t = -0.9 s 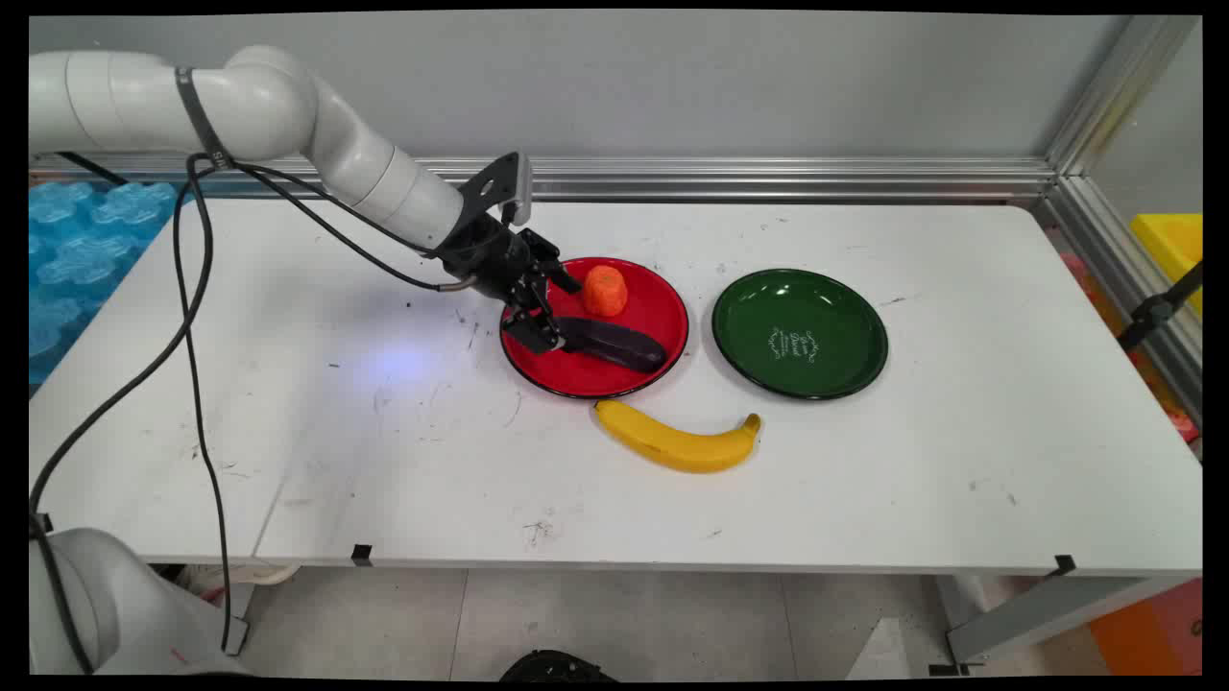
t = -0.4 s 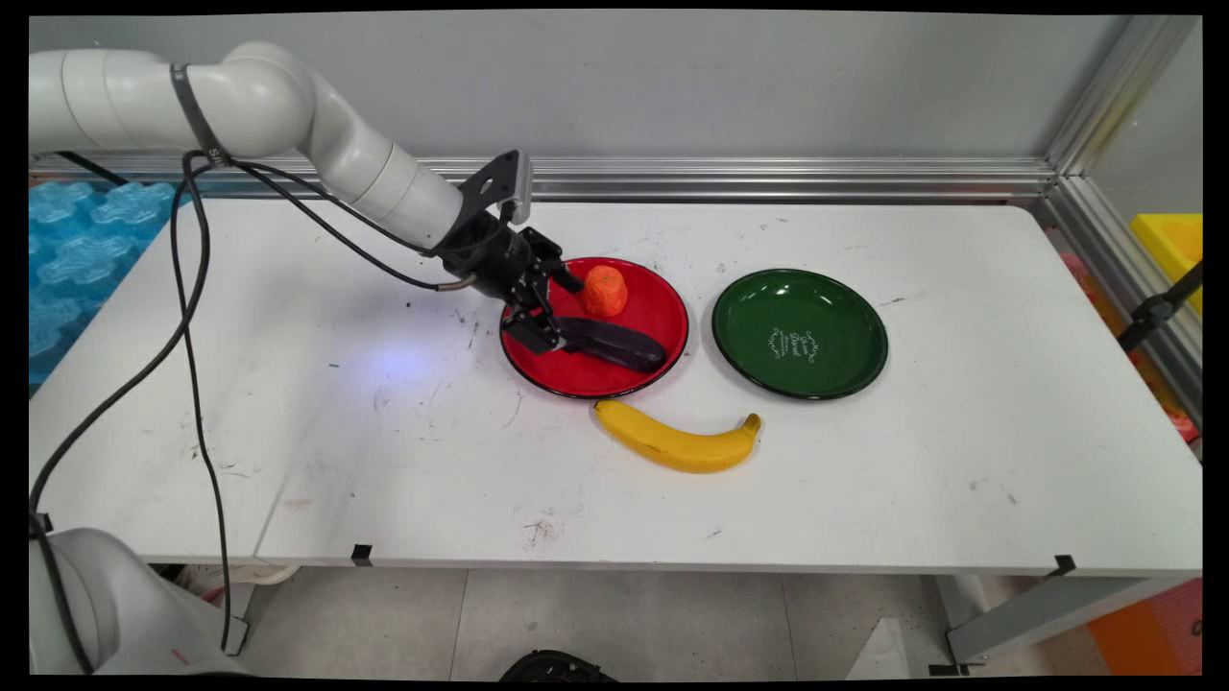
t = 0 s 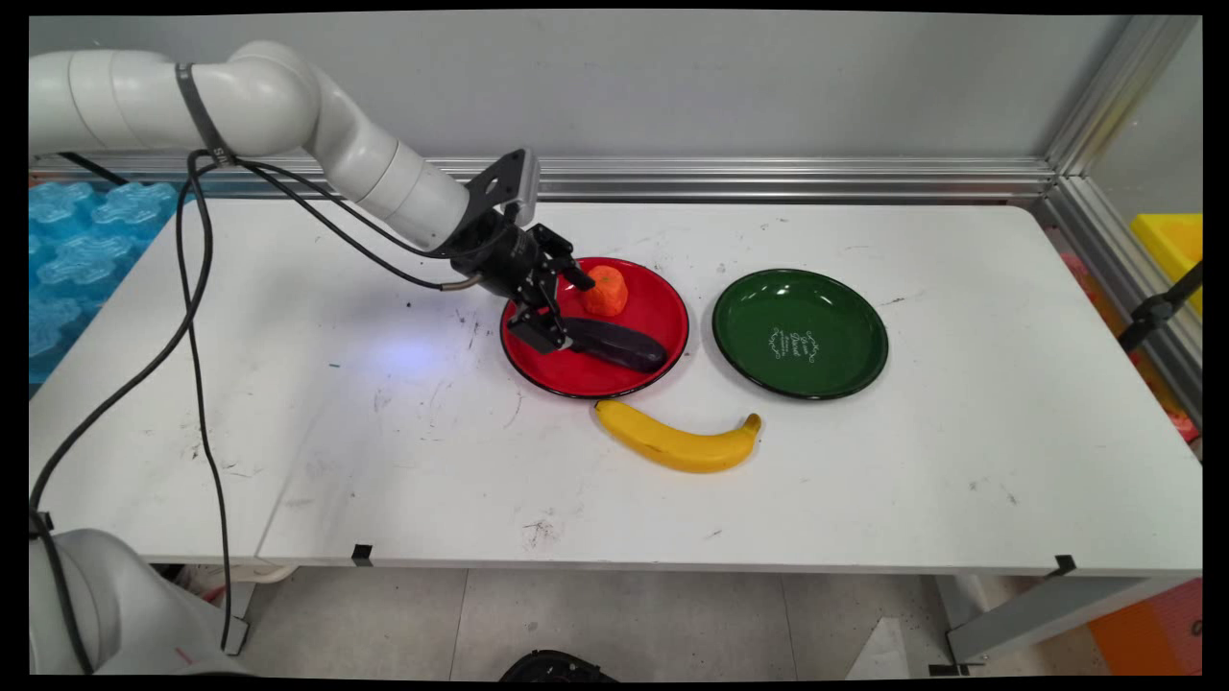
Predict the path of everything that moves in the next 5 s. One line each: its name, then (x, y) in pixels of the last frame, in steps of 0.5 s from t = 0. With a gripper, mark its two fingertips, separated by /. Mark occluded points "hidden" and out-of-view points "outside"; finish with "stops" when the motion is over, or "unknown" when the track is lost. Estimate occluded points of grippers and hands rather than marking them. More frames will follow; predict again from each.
purple eggplant: (599, 342) (599, 342) (599, 342) (599, 342) (599, 342) (600, 345) (601, 349) (622, 319) (672, 292) (753, 274) (795, 280)
black robot gripper: (561, 345)/(592, 286) (579, 351)/(611, 290) (584, 355)/(618, 296) (588, 359)/(620, 300) (589, 364)/(620, 308) (594, 362)/(618, 318) (599, 359)/(614, 328) (617, 330)/(633, 299) (670, 305)/(684, 274) (749, 289)/(763, 258) (795, 296)/(806, 265)

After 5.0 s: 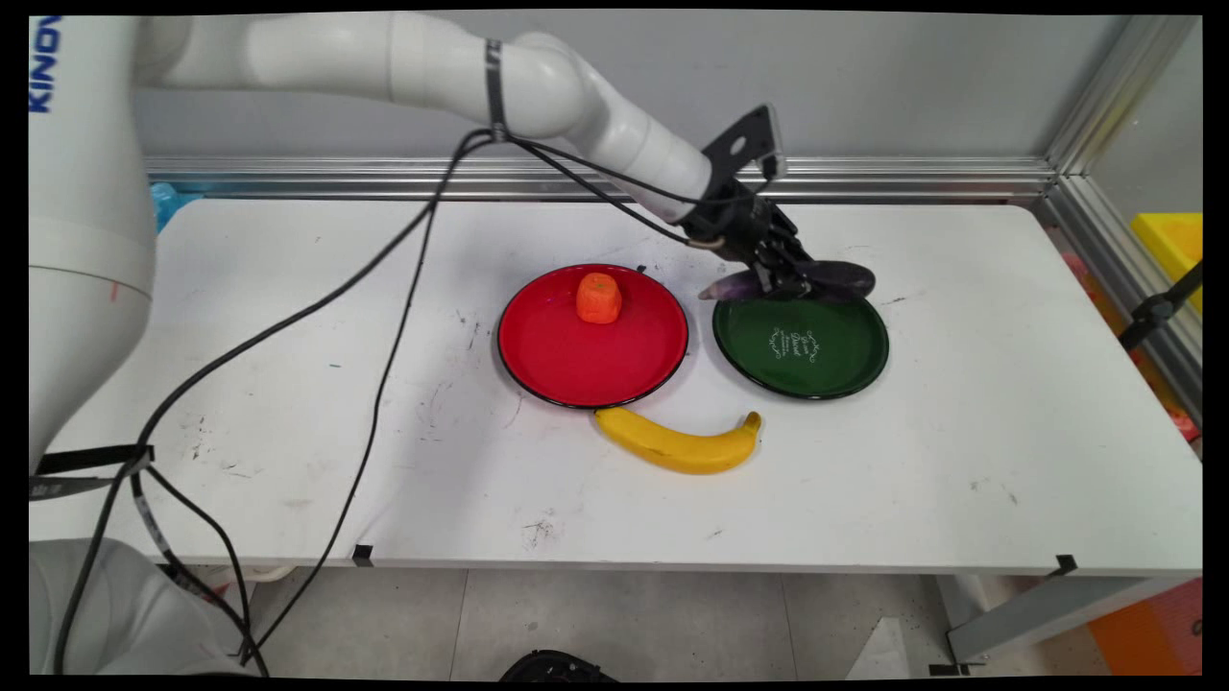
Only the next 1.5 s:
purple eggplant: (795, 280) (818, 289) (822, 296) (825, 302)
black robot gripper: (795, 296)/(806, 265) (815, 305)/(826, 274) (820, 316)/(831, 280) (824, 328)/(835, 287)

